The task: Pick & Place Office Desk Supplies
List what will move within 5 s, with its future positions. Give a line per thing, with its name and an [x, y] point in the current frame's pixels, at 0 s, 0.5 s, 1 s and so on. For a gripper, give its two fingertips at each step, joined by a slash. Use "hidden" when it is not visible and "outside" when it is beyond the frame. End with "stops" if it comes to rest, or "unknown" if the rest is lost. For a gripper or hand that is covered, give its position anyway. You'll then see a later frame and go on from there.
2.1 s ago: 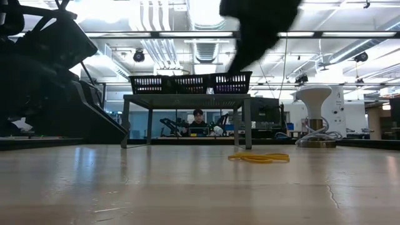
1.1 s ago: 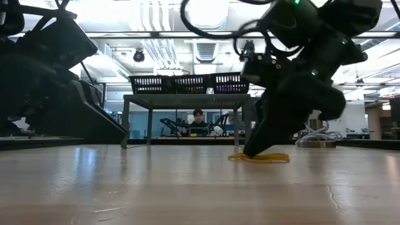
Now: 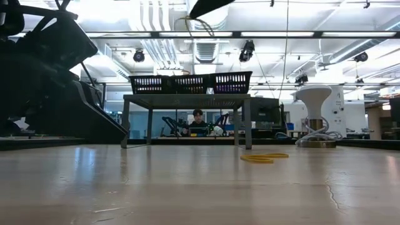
yellow rubber band: [194, 28] [194, 69] hidden hidden hidden hidden hidden hidden hidden hidden hidden
yellow rubber band: [264, 158] [264, 158] [264, 158] [264, 158] [264, 158] [243, 126] [217, 86] [191, 47] hidden hidden hidden
robot's right gripper: [193, 17]/[193, 17] [193, 57]/[193, 57] [190, 67]/[194, 69] [206, 59]/[205, 63] [251, 141]/[247, 140] [257, 162]/[252, 160] [239, 146]/[239, 146] [189, 43]/[189, 43] [183, 57]/[183, 57] [187, 69]/[189, 69] [171, 57]/[174, 63]

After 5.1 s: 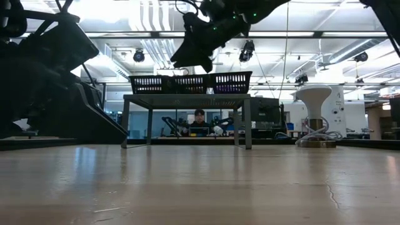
robot's left gripper: [126, 136]/[124, 139] [127, 136]/[125, 139] [127, 136]/[125, 139] [127, 136]/[125, 138] [130, 45]/[124, 36] [116, 42]/[115, 41] [103, 46]/[103, 46] [105, 62]/[104, 62] [104, 60]/[103, 59] [101, 57]/[100, 56] [101, 57]/[100, 56]
robot's right gripper: [171, 60]/[174, 65] [180, 84]/[182, 85] [193, 68]/[195, 68] [211, 44]/[211, 44] [294, 21]/[291, 23] [315, 50]/[312, 52] [317, 59]/[314, 60] stops

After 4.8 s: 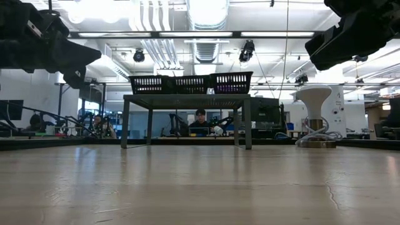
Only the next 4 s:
robot's right gripper: [317, 58]/[314, 60] [317, 58]/[314, 60] [302, 36]/[301, 38] [323, 51]/[321, 52] [322, 52]/[320, 53] [321, 58]/[319, 60] stops

